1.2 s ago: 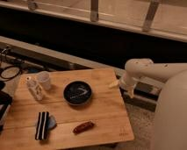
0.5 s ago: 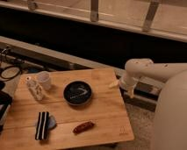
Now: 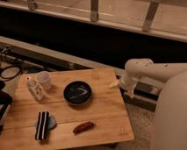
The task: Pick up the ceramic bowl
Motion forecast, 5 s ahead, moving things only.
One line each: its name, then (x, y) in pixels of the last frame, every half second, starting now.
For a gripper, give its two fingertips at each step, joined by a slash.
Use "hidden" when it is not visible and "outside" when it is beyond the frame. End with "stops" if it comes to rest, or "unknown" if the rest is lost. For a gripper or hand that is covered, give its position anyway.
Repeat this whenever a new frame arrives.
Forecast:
robot's right gripper: (109, 89)/(129, 96) (109, 89)/(129, 96) (106, 88)/(126, 94) (103, 88)/(123, 93) (98, 88)/(118, 92) (93, 89)/(113, 90) (88, 90)/(109, 90) (86, 92)/(106, 91) (84, 94)/(104, 92) (83, 95)/(102, 93) (81, 96)/(101, 94)

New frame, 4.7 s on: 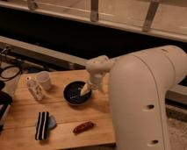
black ceramic bowl: (78, 93) (78, 93) (78, 93) (76, 95) (74, 98) (72, 98) (72, 94) (72, 91) (71, 90) stops
robot's right gripper: (82, 95)/(102, 94) (81, 97)/(100, 95) (82, 98)/(96, 96) (86, 99)/(91, 98) (86, 95)/(87, 95) (85, 93)/(86, 93) (84, 86)/(85, 86) (83, 84)/(84, 84) (82, 83)/(83, 83) stops

